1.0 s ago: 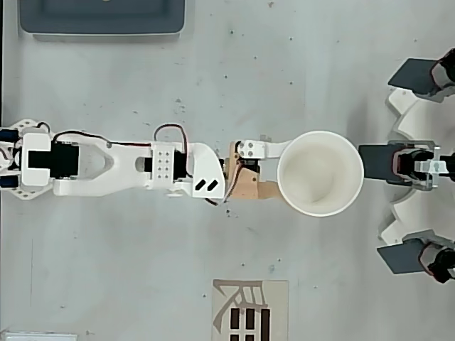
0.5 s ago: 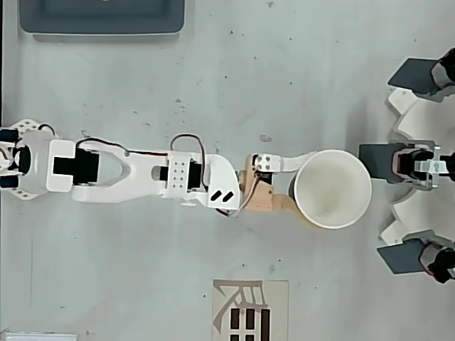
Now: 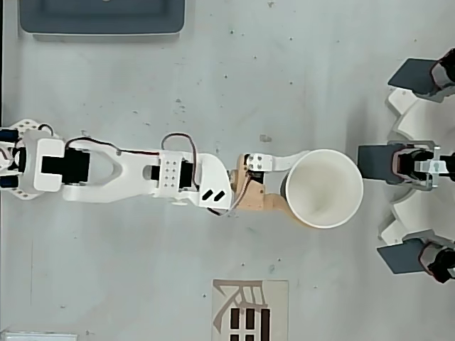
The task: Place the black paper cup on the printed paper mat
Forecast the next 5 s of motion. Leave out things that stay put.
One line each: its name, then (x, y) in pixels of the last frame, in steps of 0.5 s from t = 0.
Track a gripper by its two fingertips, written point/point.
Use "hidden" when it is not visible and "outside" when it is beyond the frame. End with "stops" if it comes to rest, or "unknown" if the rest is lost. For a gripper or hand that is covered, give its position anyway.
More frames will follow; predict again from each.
black paper cup: (322, 188) (306, 170) (271, 171) (242, 191) (216, 257) (208, 306) (228, 331) (240, 340) (245, 340) stops
gripper: (319, 193)/(320, 188) (305, 173)/(305, 169) (273, 172)/(273, 168) (248, 187)/(248, 184) (222, 258)/(223, 255) (209, 309)/(211, 307) outside/(234, 340) outside outside outside outside/(270, 330)

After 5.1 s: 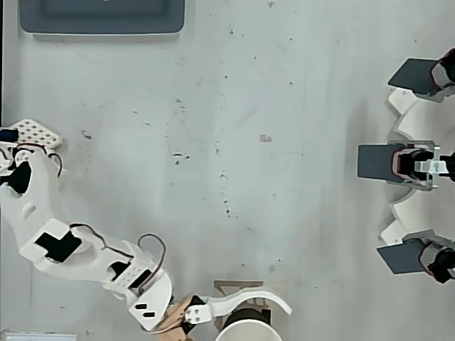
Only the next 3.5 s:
gripper: outside/(266, 332) outside/(244, 319) (183, 333)/(219, 291) (191, 280)/(208, 247) (217, 209)/(221, 180) (257, 168)/(257, 142) (300, 153)/(300, 134) (317, 153)/(317, 144)

